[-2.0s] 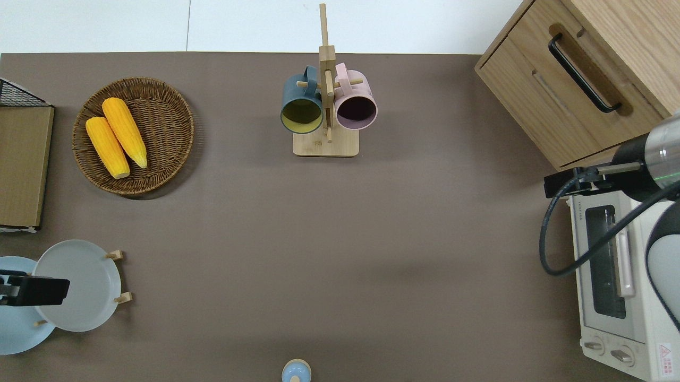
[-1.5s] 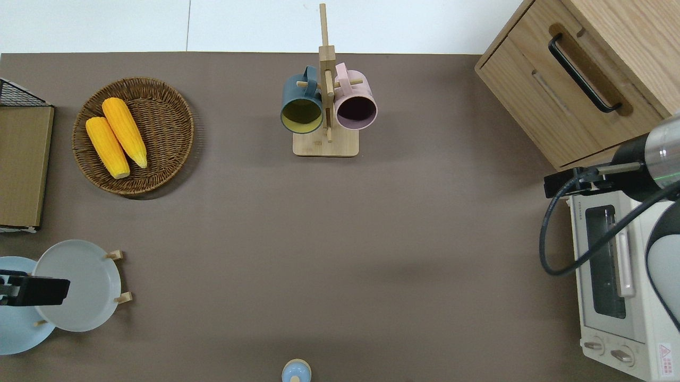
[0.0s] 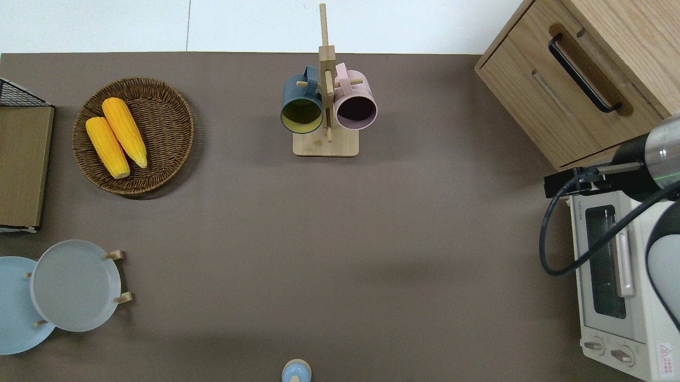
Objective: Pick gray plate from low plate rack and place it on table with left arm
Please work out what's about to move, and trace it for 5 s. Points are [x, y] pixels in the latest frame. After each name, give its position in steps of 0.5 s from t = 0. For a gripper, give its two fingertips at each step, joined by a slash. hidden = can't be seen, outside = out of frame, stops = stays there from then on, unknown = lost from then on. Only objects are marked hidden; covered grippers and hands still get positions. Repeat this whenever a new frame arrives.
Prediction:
gray plate: [76, 285] [76, 285] [76, 285] [76, 285] [76, 285] [76, 285] [77, 285] [78, 285] [70, 288] [46, 297] [21, 306]
robot's left gripper: outside [9, 280]/outside [31, 276]/outside [44, 282]/outside [56, 283]/[5, 279] [71, 284]/[23, 280] [70, 285]/[30, 282] [57, 283]/[49, 282] [57, 283]/[51, 282] [42, 286]/[36, 286] outside

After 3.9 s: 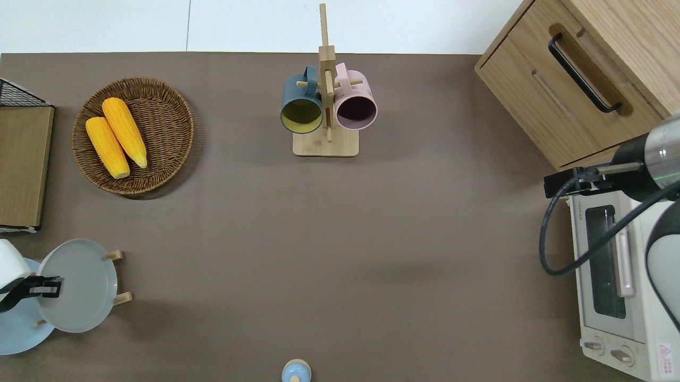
gray plate: [76, 285] [52, 295] [28, 304] [25, 315] [37, 326] [83, 321] [133, 313] [170, 306] [196, 311] [204, 313] [218, 309]
robot's left gripper: [57, 283]/[51, 282] [50, 285]/[43, 284] [3, 293]/outside outside [4, 325]/outside [58, 318]/[54, 319] [109, 307]/[106, 308] [149, 301]/[145, 301] [178, 306]/[175, 306] [185, 307]/[182, 306] [192, 301]/[188, 300]

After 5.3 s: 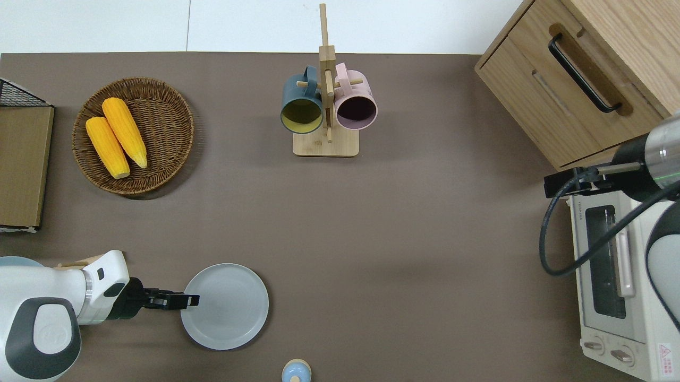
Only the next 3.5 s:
robot's left gripper: [197, 300]/[184, 298] [197, 297]/[169, 290] [173, 287]/[135, 281] [124, 285]/[74, 279] [82, 286]/[23, 279] [87, 295]/[22, 286] [96, 280]/[34, 272] [103, 274]/[43, 266]

